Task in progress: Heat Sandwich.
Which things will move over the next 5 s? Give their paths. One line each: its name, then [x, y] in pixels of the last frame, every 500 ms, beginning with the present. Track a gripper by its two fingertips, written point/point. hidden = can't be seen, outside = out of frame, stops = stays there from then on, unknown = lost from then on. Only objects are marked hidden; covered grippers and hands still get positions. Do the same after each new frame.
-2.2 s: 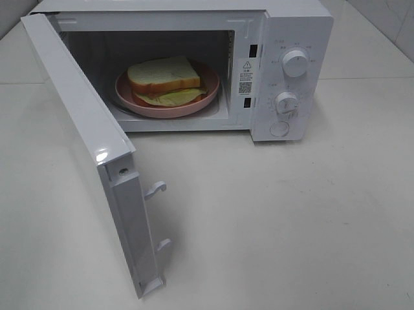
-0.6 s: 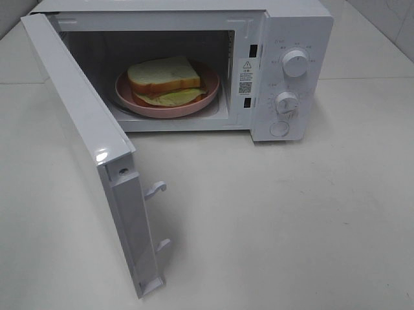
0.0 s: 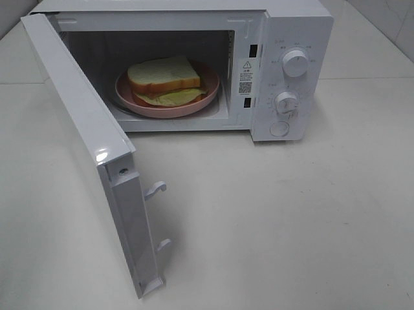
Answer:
white microwave door: [94, 149] [94, 149] [94, 149] [94, 149] [94, 149] [94, 149] [124, 129] [137, 113] [145, 98] [152, 83] [152, 82]
left gripper: outside outside outside outside outside [29, 106]/[32, 113] [76, 104]/[78, 112] [113, 91]/[115, 99] [149, 77]/[151, 84] [185, 63]/[187, 70] [224, 63]/[226, 69]

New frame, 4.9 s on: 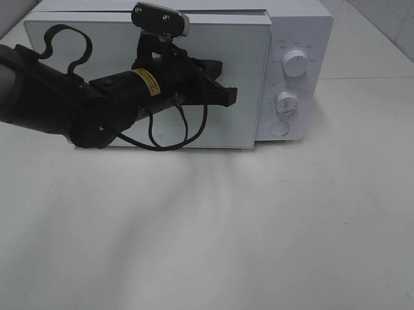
left gripper: [219, 64]/[221, 70] [240, 60]/[241, 66] [244, 58]/[245, 64] [236, 61]/[237, 67] [211, 79]/[212, 86] [177, 118]/[177, 125] [143, 156]/[141, 165] [85, 165]/[82, 174] outside outside outside

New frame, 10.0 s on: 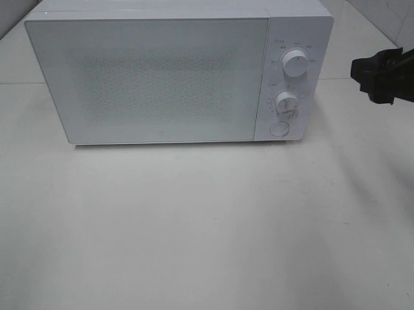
right gripper: [352, 72]/[354, 65] [338, 95]/[342, 88] [317, 109]/[321, 104] [296, 123]/[301, 119] [284, 136]/[289, 134] [285, 130]/[294, 129] [287, 118]/[303, 121] [273, 108]/[307, 109] [268, 104]/[306, 104] [271, 103]/[301, 103] [274, 103]/[298, 103]

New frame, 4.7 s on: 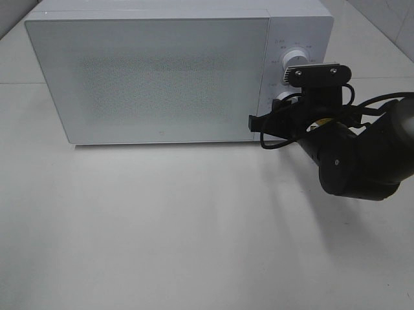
right gripper: [274, 103]/[298, 103] [274, 103]/[298, 103] [276, 100]/[297, 106] [279, 95]/[295, 110] [283, 93]/[290, 113] [287, 92]/[285, 115] [289, 92]/[283, 116] [289, 92]/[283, 116] [289, 81]/[279, 125] [287, 79]/[278, 123] [291, 90]/[288, 138]

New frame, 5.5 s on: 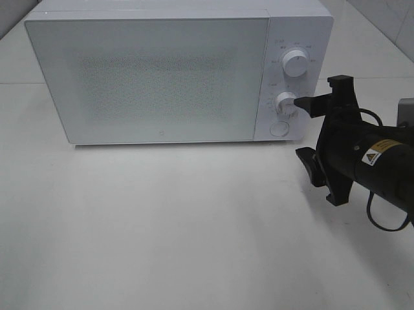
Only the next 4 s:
right gripper: [295, 102]/[298, 152] [285, 138]/[310, 179] [277, 165]/[279, 156] outside outside outside outside outside outside

